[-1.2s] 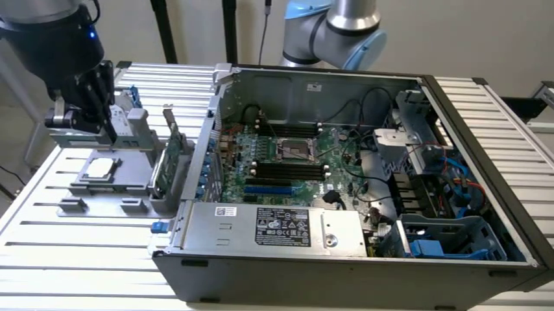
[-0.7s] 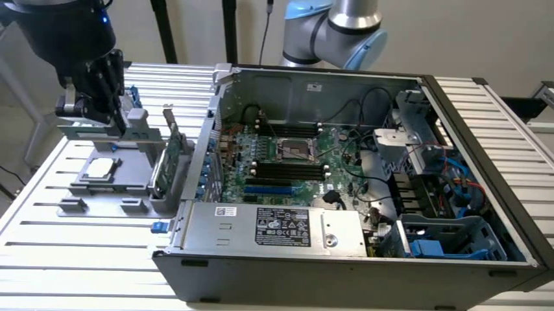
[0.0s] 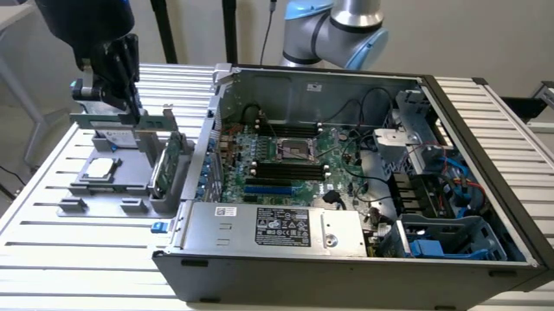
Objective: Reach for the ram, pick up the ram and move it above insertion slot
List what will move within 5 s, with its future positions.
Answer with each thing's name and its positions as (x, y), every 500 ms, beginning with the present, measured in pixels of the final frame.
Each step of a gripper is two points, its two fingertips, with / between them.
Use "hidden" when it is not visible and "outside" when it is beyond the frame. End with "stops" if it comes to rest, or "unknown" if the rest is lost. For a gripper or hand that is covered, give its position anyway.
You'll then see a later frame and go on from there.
green RAM stick: (124, 123) (136, 120) (147, 117) (158, 115) (168, 112) (183, 110) (198, 109) (214, 107) (229, 106) (244, 104) (258, 102)
gripper: (134, 122)/(134, 123) (146, 118)/(145, 120) (157, 116)/(157, 117) (169, 113)/(168, 115) (181, 111)/(181, 112) (195, 109)/(195, 111) (210, 108)/(210, 109) (224, 106)/(224, 108) (238, 105)/(238, 106) (254, 104)/(254, 105) (267, 102)/(267, 103)

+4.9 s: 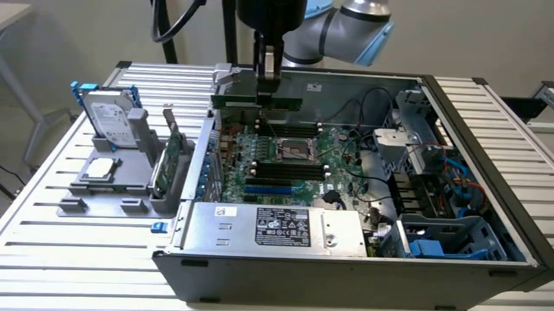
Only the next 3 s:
green RAM stick: (256, 103) (264, 97) (270, 92) (280, 90) (291, 90) (296, 90) (300, 91)
gripper: (266, 103)/(266, 104) (272, 97)/(272, 98) (277, 91)/(277, 92) (287, 89)/(287, 90) (299, 89)/(299, 91) (305, 90)/(305, 91) (309, 91)/(309, 92)

